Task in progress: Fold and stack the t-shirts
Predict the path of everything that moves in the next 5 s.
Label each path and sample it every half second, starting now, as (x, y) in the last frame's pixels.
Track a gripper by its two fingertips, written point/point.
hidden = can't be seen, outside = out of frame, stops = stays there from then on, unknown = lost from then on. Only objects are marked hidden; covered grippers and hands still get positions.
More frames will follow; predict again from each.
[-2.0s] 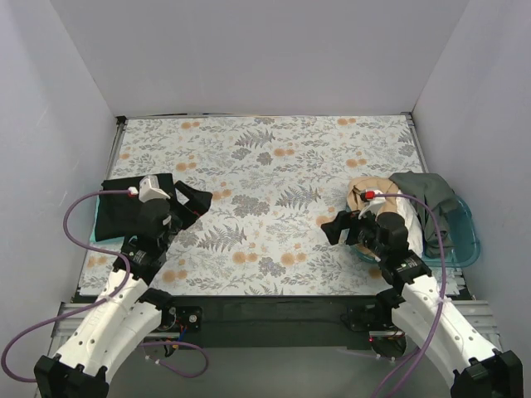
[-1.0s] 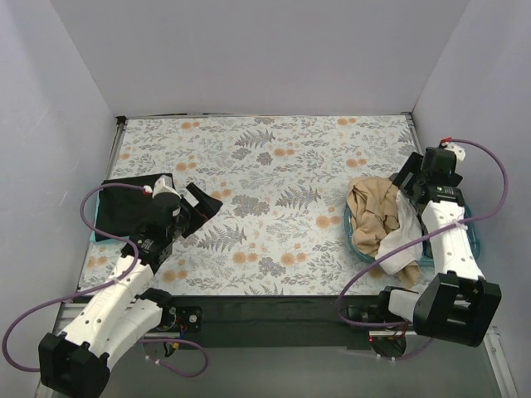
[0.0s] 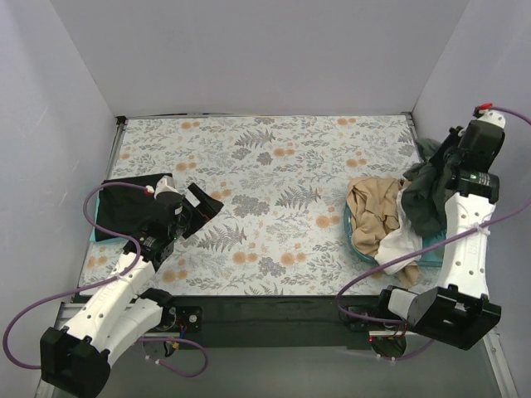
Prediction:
dark grey t-shirt: (429, 191) (373, 129) (283, 172) (269, 194) (266, 195) (265, 195) (266, 195) (269, 194) (277, 196) (276, 198) (261, 193)
robot's left gripper: (202, 220)/(222, 203) (201, 224)/(221, 205) (198, 230)/(217, 210) (197, 235)/(216, 214) (219, 239)/(240, 223) (230, 246)/(253, 232) (229, 246)/(252, 232) (246, 236)/(266, 225) (262, 228)/(270, 223) (242, 224)/(244, 223) (178, 169)/(179, 168)
robot's right gripper: (437, 152)/(438, 153) (378, 92)/(379, 92) (290, 134)/(291, 134) (257, 163)/(272, 160) (283, 192)/(309, 184) (290, 237)/(308, 229) (294, 222)/(294, 222) (305, 201)/(305, 201) (310, 213)/(310, 213) (319, 216)/(319, 216) (356, 157)/(356, 157)

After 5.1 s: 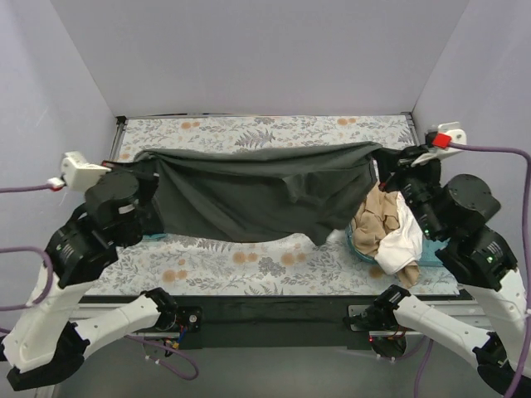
dark grey t-shirt: (257, 192) (256, 195) (270, 192) (271, 187) (275, 178) (275, 177) (275, 177) (275, 177) (270, 177) (255, 179) (251, 184)
robot's left gripper: (150, 160)/(151, 158) (149, 159)/(150, 157) (169, 164)/(170, 163) (193, 143)/(195, 142) (188, 159)/(208, 145) (188, 202)/(201, 190) (191, 204)/(200, 196) (191, 201)/(198, 196) (193, 200)/(194, 199) (160, 195)/(160, 194) (162, 199)/(163, 198)
robot's right gripper: (375, 147)/(375, 147) (367, 145)/(367, 145) (358, 145)/(358, 145) (344, 135)/(344, 135) (333, 140)/(357, 138) (316, 210)/(339, 208) (316, 218)/(336, 214) (315, 219)/(336, 216) (313, 222)/(334, 220) (286, 236)/(311, 227) (294, 241)/(316, 235)

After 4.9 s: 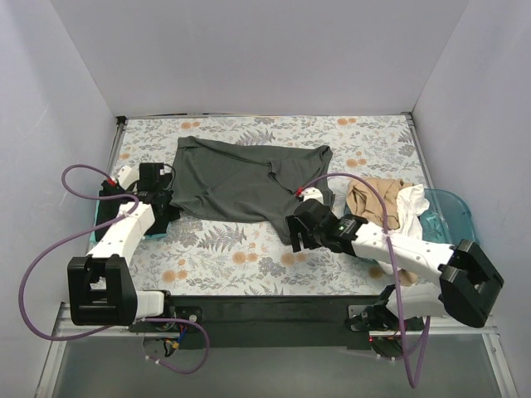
dark grey t-shirt: (251, 184) (251, 184) (249, 186) (240, 194) (241, 196) (241, 196) (241, 196) (241, 196) (240, 196) (255, 204) (256, 204)
robot's right gripper: (294, 242)/(317, 235) (301, 238)/(311, 236) (302, 225)/(302, 225) (294, 203)/(294, 203) (290, 208)/(304, 205) (296, 213)/(308, 208) (298, 211)/(309, 206) (300, 207)/(301, 206) (313, 220)/(313, 220) (321, 267)/(323, 267) (315, 262)/(327, 260)

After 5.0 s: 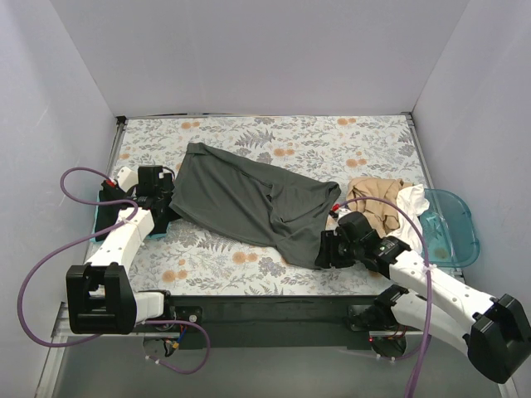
dark grey t-shirt: (256, 204) (256, 204) (253, 201) (247, 178) (239, 158) (238, 210) (248, 231) (260, 222) (259, 220) (260, 225) (261, 229)
robot's left gripper: (161, 201)/(162, 200) (161, 201)/(162, 200) (160, 197)/(161, 195) (144, 150)/(145, 148) (40, 98)/(40, 96) (46, 119)/(46, 117) (161, 161)/(162, 160) (187, 155)/(188, 154) (188, 157)/(189, 156) (180, 169)/(181, 168) (175, 176)/(176, 175)
robot's right gripper: (315, 263)/(327, 261) (312, 262)/(322, 261) (313, 253)/(313, 253) (328, 162)/(328, 162) (416, 107)/(416, 107) (416, 104)/(416, 104) (339, 134)/(339, 134) (321, 144)/(321, 144) (327, 152)/(327, 152) (330, 183)/(330, 183) (329, 202)/(329, 202)

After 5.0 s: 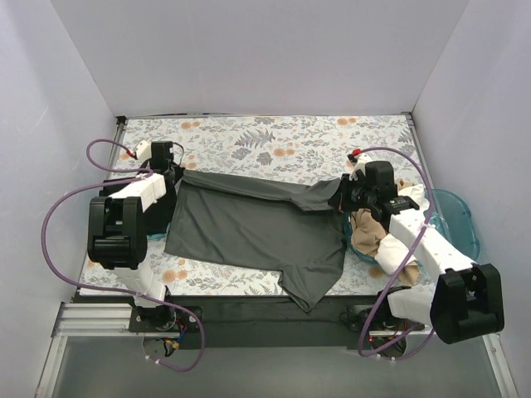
dark grey t-shirt: (261, 229) (262, 231) (262, 231) (262, 231) (262, 225) (264, 203) (265, 187) stops
robot's left gripper: (175, 175)/(176, 174) (172, 191)/(174, 188) (168, 187)/(184, 168) (183, 186)/(199, 169) (182, 188)/(198, 170) (184, 173)/(199, 156) (186, 160)/(201, 143) (177, 199)/(194, 177) (180, 236)/(192, 218) (182, 221)/(187, 212) (183, 216)/(184, 215)
robot's right gripper: (329, 201)/(329, 201) (323, 232)/(329, 232) (306, 207)/(330, 203) (296, 196)/(320, 194) (309, 188)/(333, 190) (308, 161)/(330, 164) (312, 151)/(334, 152) (301, 205)/(327, 199) (296, 226)/(321, 220) (298, 222)/(323, 216) (294, 230)/(318, 221)

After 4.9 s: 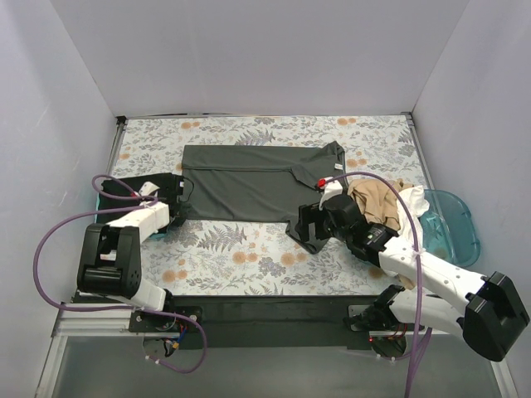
dark grey t-shirt: (265, 187) (267, 186) (267, 186) (267, 185) (268, 193) (267, 201) (265, 201) (264, 196) (262, 192) stops
robot's left gripper: (183, 217)/(184, 216) (181, 202)/(182, 200) (181, 202)/(182, 200) (180, 201)/(181, 200) (179, 203)/(180, 202) (175, 215)/(175, 214) (175, 219)/(176, 218) (177, 206)/(178, 205) (178, 201)/(179, 200) (179, 195)/(179, 194) (176, 200)/(189, 182)
robot's right gripper: (296, 227)/(320, 219) (290, 254)/(312, 240) (298, 254)/(317, 241) (302, 249)/(309, 244) (307, 247)/(307, 247) (318, 266)/(318, 266) (316, 240)/(316, 240) (320, 204)/(320, 204) (314, 181)/(314, 181) (313, 177)/(313, 177) (304, 182)/(325, 168)

